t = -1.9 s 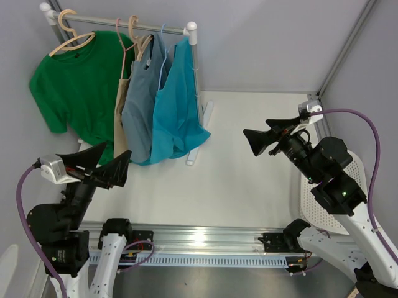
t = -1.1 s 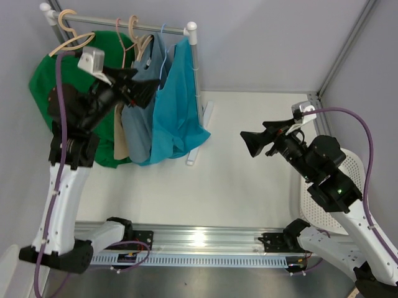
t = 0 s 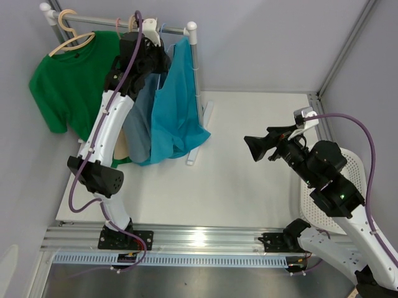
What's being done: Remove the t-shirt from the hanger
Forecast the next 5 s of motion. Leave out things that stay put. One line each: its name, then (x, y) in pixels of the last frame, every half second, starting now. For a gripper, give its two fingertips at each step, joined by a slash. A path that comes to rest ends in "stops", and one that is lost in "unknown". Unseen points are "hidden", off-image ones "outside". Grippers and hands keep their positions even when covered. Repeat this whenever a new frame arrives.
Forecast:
teal t-shirt: (175, 115) (174, 114) (170, 128) (168, 131) (169, 132) (168, 154) (172, 165) (177, 171) (185, 195) (244, 149) (345, 154)
light blue wire hanger: (168, 67) (169, 70) (155, 106) hidden (152, 109) (159, 118) (136, 156) (105, 165) (127, 132) (152, 99) (161, 87)
robot's left gripper: (169, 59)/(169, 59) (168, 46)/(168, 46) (153, 95)/(153, 95) (149, 97)/(149, 97) (148, 98)/(148, 98) (153, 85)/(153, 85) (140, 137)/(140, 137) (103, 157)/(103, 157) (116, 115)/(116, 115) (150, 82)/(150, 82) (160, 70)/(160, 70)
robot's right gripper: (245, 136)/(267, 128) (248, 138)/(269, 129) (220, 151)/(236, 138) (179, 192)/(189, 171) (169, 181)/(169, 181) (175, 218)/(175, 218) (186, 165)/(186, 165) (171, 181)/(187, 170) (182, 202)/(182, 202) (270, 121)/(270, 121) (354, 128)/(355, 128)

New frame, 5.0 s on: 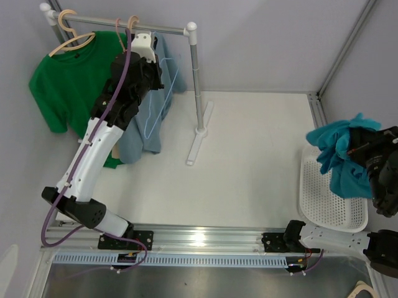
teal t-shirt: (346, 154) (317, 164) (323, 157) (301, 138) (300, 121) (338, 152) (331, 159) (331, 168) stops
light blue wire hanger: (161, 87) (165, 72) (165, 71) (165, 68) (165, 67) (167, 66) (167, 67) (172, 69) (168, 72) (169, 74) (176, 74)
robot's left gripper: (160, 70)/(160, 70) (166, 58)/(166, 58) (167, 57)/(167, 57) (168, 57)/(168, 57) (167, 53)/(167, 53) (168, 54)/(168, 54) (169, 54)/(169, 54) (174, 57)/(174, 57) (153, 58)/(176, 61) (123, 48)/(146, 49) (142, 56)/(150, 56)
robot's right gripper: (354, 128)/(355, 128) (344, 135)/(345, 135) (347, 121)/(347, 121) (327, 102)/(328, 102) (351, 92)/(352, 92) (370, 106)/(371, 106) (359, 133)/(361, 136) (350, 119)/(368, 140) (334, 100)/(353, 114) (319, 94)/(339, 107) (319, 93)/(340, 105)

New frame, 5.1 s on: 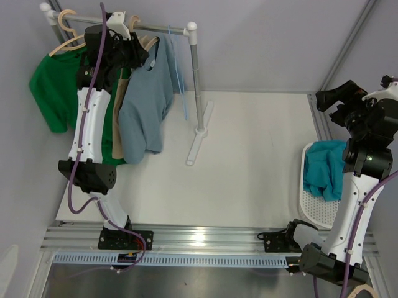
grey-blue t-shirt: (148, 100) (148, 98) (147, 100) (150, 98) (149, 104) (149, 115) (139, 127) (146, 145) (153, 158) (162, 165) (170, 156)
beige t-shirt: (127, 109) (127, 109) (127, 109) (127, 108) (128, 107) (129, 105) (132, 100) (128, 97) (126, 97) (128, 99) (131, 99)
light blue wire hanger: (178, 73) (172, 73) (175, 70) (174, 71) (172, 75) (178, 76) (177, 73) (170, 76) (177, 68) (180, 70) (180, 73)
tan plastic hanger: (141, 59) (142, 58) (142, 59) (143, 58) (139, 66) (135, 80) hidden hidden hidden (136, 135) (114, 185)
robot's left gripper: (142, 54)/(148, 54) (142, 50)/(142, 50) (141, 38)/(145, 38) (143, 35)/(143, 35) (132, 31)/(132, 31) (127, 57)/(127, 57) (106, 61)/(106, 61) (112, 67)/(112, 67) (124, 57)/(124, 57) (136, 65)/(136, 65) (114, 141)/(114, 141)
robot's right gripper: (318, 93)/(339, 105) (316, 92)/(336, 103) (315, 91)/(335, 102) (313, 90)/(333, 101) (309, 90)/(329, 100) (251, 109)/(270, 104) (180, 176)/(192, 154) (145, 183)/(155, 162) (164, 196)/(164, 196) (178, 204)/(178, 204) (167, 162)/(174, 157)

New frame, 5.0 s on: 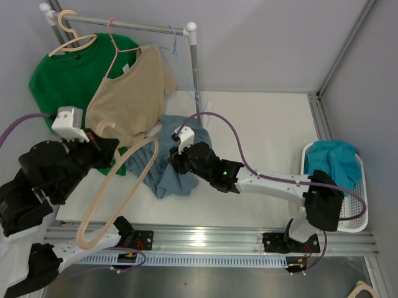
grey-blue t-shirt: (170, 156) (170, 157) (169, 163) (208, 176) (284, 125) (322, 106) (331, 137) (329, 148) (325, 150) (319, 143) (302, 148)
light blue wire hanger: (180, 73) (179, 74) (174, 73) (176, 72) (179, 74) (185, 73) (177, 72) (178, 71) (180, 74) (187, 74) (188, 74)
tan plastic hanger: (116, 185) (86, 181) (99, 163) (123, 145) (144, 115) (148, 92) (152, 73) (160, 70) (161, 70) (164, 70) (166, 70)
robot's left gripper: (118, 139)/(118, 139) (73, 136)/(73, 136) (91, 120)/(91, 120) (127, 103)/(127, 103) (147, 73)/(147, 73) (151, 54)/(151, 54) (152, 33)/(152, 33) (162, 40)/(163, 40) (138, 39)/(164, 39) (105, 35)/(134, 34) (106, 47)/(133, 42)
robot's right gripper: (168, 160)/(173, 157) (156, 171)/(172, 159) (165, 186)/(166, 185) (230, 135)/(230, 135) (299, 83)/(300, 84) (371, 77)/(371, 78) (375, 105)/(376, 105) (375, 133)/(376, 133) (359, 103)/(379, 126) (345, 92)/(369, 113) (341, 96)/(364, 116)

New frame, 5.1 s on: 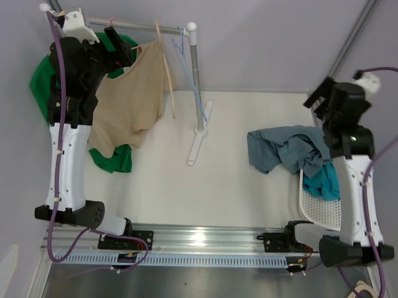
grey-blue t-shirt: (298, 148) (298, 148) (300, 146) (318, 131) (342, 170) (341, 184) stops
beige t-shirt: (131, 101) (131, 101) (131, 101) (131, 101) (133, 101) (138, 101) (132, 105) (131, 133) (131, 139) (132, 147) (140, 170)
tan plastic hanger: (166, 70) (162, 70) (162, 70) (161, 70) stops
pink wire hanger: (123, 66) (123, 66) (123, 66) (123, 66) (125, 66) (127, 65) (116, 62) hidden hidden hidden (114, 115)
robot's left gripper: (101, 51)/(128, 45) (73, 59)/(98, 47) (80, 58)/(102, 48) (106, 62)/(124, 58) (129, 51)/(131, 51) (127, 47)/(127, 47) (94, 50)/(94, 50) (96, 89)/(96, 89) (101, 88)/(101, 88) (94, 88)/(94, 88) (104, 79)/(104, 79)
robot's right gripper: (314, 98)/(337, 113) (274, 143)/(296, 149) (279, 145)/(279, 145) (367, 116)/(367, 116) (377, 139)/(390, 165) (343, 103)/(364, 124) (264, 116)/(287, 121) (177, 171)/(190, 154) (135, 192)/(144, 171) (141, 205)/(141, 205) (154, 213)/(154, 213)

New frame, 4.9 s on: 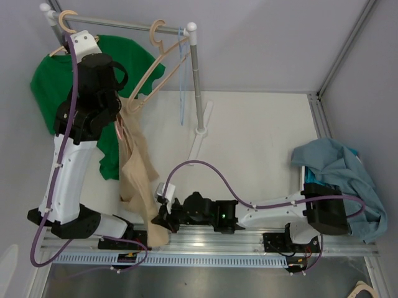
beige t-shirt: (139, 172) (148, 157) (152, 158) (159, 168) (211, 166) (313, 80) (352, 84) (370, 124) (357, 164) (329, 173) (325, 180)
tan plastic hanger: (157, 68) (167, 70) (169, 68) (164, 70) (163, 70) (160, 69) (167, 69) (164, 70) (161, 70) (158, 70) (164, 68)
pink wire hanger: (117, 106) (92, 176) (72, 171) (84, 136) (109, 104) (122, 84) (131, 71) (139, 67) (144, 68) (149, 64) (142, 71)
robot's left gripper: (101, 77)/(101, 77) (95, 144)/(95, 144) (61, 140)/(61, 140) (76, 108)/(76, 108) (108, 76)/(108, 76) (118, 63)/(118, 63) (132, 47)/(132, 47) (139, 46)/(139, 46) (143, 48)/(143, 48) (118, 43)/(143, 40) (69, 51)/(97, 46)
robot's right gripper: (152, 220)/(152, 220) (138, 143)/(146, 137) (140, 172)/(155, 160) (159, 179)/(161, 177) (199, 180)/(201, 178) (325, 86)/(329, 88) (362, 76)/(365, 78) (381, 124)/(383, 127) (360, 155)/(362, 160) (362, 120)/(372, 147) (332, 76)/(351, 98)

